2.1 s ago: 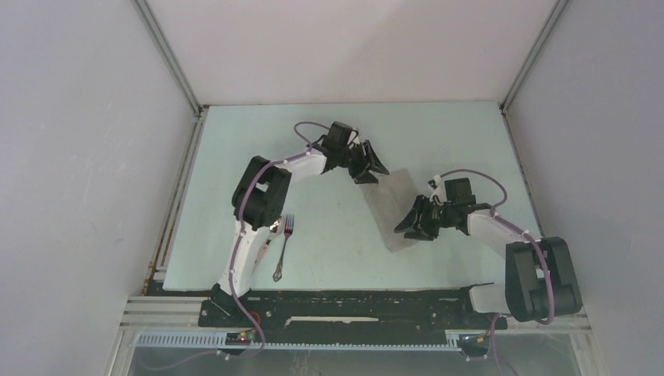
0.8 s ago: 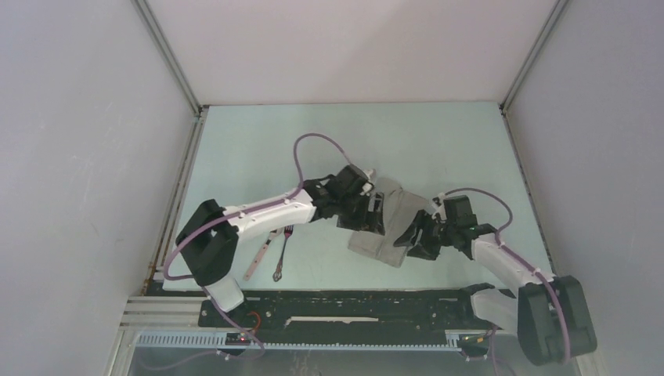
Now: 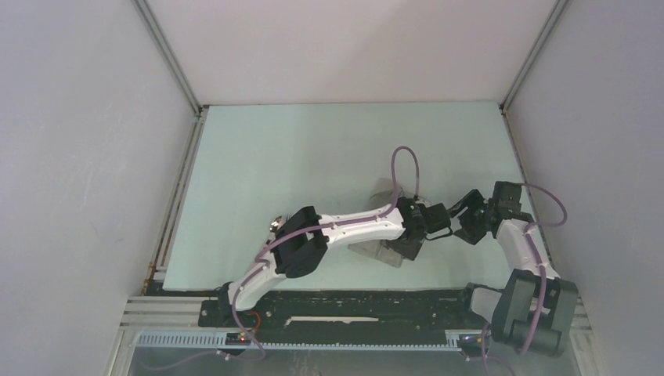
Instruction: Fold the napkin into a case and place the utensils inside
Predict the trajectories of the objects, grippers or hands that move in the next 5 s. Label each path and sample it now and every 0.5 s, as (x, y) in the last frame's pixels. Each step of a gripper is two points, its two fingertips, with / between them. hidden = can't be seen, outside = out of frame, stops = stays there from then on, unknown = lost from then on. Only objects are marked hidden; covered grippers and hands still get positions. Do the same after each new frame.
robot's left gripper: (389, 248)/(404, 256) (390, 256)/(404, 265) (397, 259)/(398, 260) (393, 256)/(393, 256) (398, 259)/(398, 259) (405, 262)/(405, 262) (404, 263)/(404, 263) (396, 260)/(396, 260) (384, 257)/(384, 257) (375, 256)/(375, 256) (359, 239)/(380, 244)
robot's right gripper: (441, 216)/(454, 232) (439, 219)/(451, 233) (435, 219)/(448, 232) (418, 217)/(429, 232) (415, 215)/(421, 226) (420, 217)/(420, 217) (417, 211)/(417, 211) (400, 207)/(400, 207) (387, 205)/(387, 205) (381, 207)/(381, 207) (380, 206)/(380, 206)

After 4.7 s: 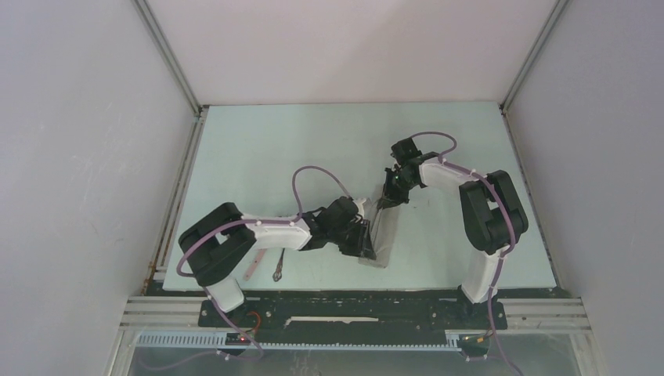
robot's left gripper: (369, 256)/(375, 257) (364, 230)/(385, 234) (365, 237)/(368, 237) (369, 240)/(369, 240) (375, 244)/(375, 244) (387, 246)/(387, 246) (353, 242)/(366, 237) (325, 238)/(339, 233) stops
robot's right gripper: (380, 207)/(380, 207) (380, 206)/(380, 206) (378, 206)/(378, 206) (377, 190)/(390, 195) (383, 197)/(397, 202) (363, 199)/(377, 201) (367, 197)/(381, 196) (366, 197)/(378, 193) (365, 202)/(375, 198) (365, 204)/(373, 201) (369, 202)/(369, 202)

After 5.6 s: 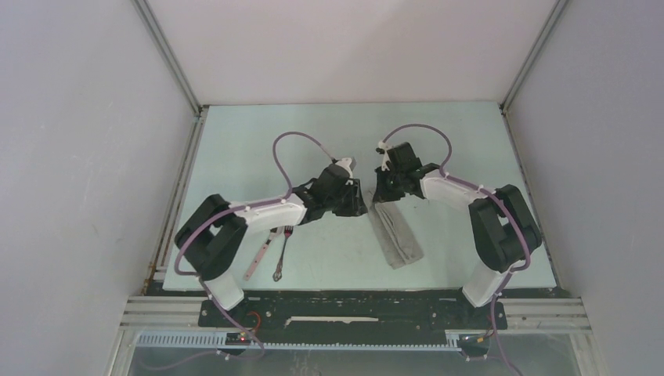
robot's left gripper: (357, 209)/(365, 209) (368, 199)/(374, 200) (364, 205)/(371, 207) (366, 203)/(366, 203) (364, 203)/(364, 203) (365, 203)/(365, 203) (365, 203)/(365, 203) stops

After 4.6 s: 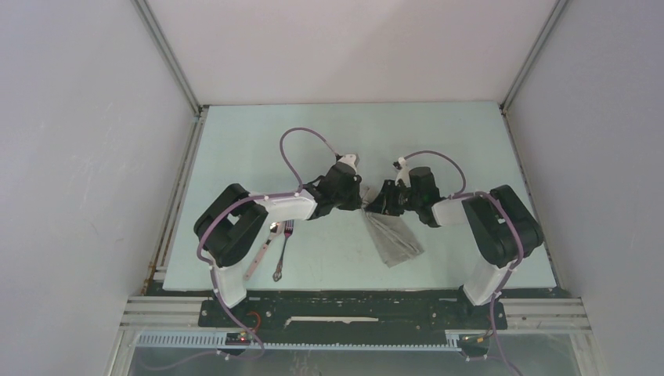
robot's left gripper: (361, 201)/(361, 201) (360, 201)/(360, 201) (360, 204)/(360, 204) (357, 203)/(357, 203) (353, 204)/(354, 204) (330, 207)/(337, 205) (345, 212)/(346, 212) (334, 216)/(340, 214) (337, 213)/(339, 212) (338, 217)/(340, 216) (339, 218)/(341, 218)
robot's right gripper: (366, 208)/(371, 209) (362, 205)/(364, 205) (367, 197)/(367, 197) (355, 203)/(355, 203) (350, 205)/(350, 205) (349, 209)/(349, 209) (349, 211)/(349, 211) (346, 210)/(349, 211) (351, 210)/(355, 213) (354, 205)/(356, 207) (350, 211)/(351, 211)

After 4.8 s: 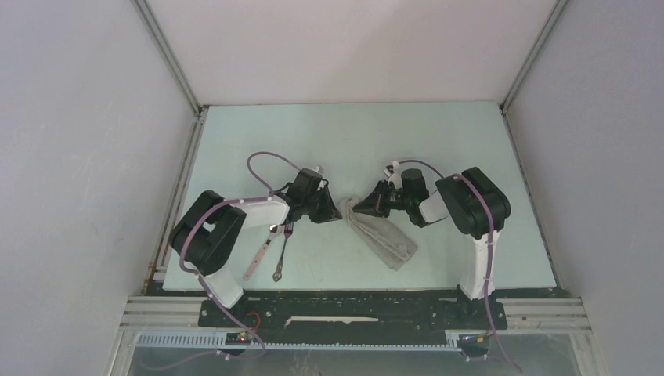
robot's left gripper: (338, 217)/(340, 217) (339, 218)/(341, 217) (337, 219)/(340, 218) (334, 222)/(336, 222) (337, 218)/(338, 217) (334, 221)/(338, 220) (347, 212)/(348, 212) (340, 210)/(349, 208) (355, 241)/(357, 240) stops
robot's right gripper: (353, 208)/(353, 208) (345, 212)/(346, 212) (343, 210)/(345, 211) (350, 205)/(350, 205) (340, 214)/(341, 214) (352, 205)/(355, 206) (362, 231)/(364, 231) (363, 224)/(376, 219) (372, 243)/(383, 236) (372, 245)/(379, 239) (372, 243)/(376, 239)

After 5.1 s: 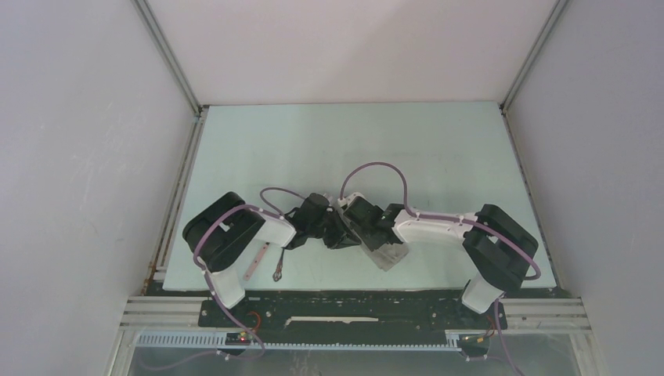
grey cloth napkin: (370, 233) (370, 233) (368, 233) (367, 234) (368, 233) (370, 233) (370, 233) (370, 233) (369, 233) (360, 238) (350, 244)
robot's left gripper: (360, 242)/(360, 241) (361, 241)/(361, 241) (360, 241)/(360, 241) (343, 226)/(343, 226) (355, 219)/(355, 219) (349, 221)/(349, 221) (349, 221)/(349, 221) (349, 220)/(349, 220) (349, 219)/(349, 219) (331, 206)/(336, 203) (298, 191)/(308, 187)
robot's right gripper: (372, 243)/(375, 240) (370, 240)/(370, 240) (364, 244)/(364, 244) (364, 244)/(364, 244) (364, 244)/(364, 244) (360, 239)/(368, 236) (365, 250)/(374, 248) (351, 244)/(369, 229) (359, 246)/(368, 239) (364, 243)/(364, 243) (350, 245)/(350, 245)

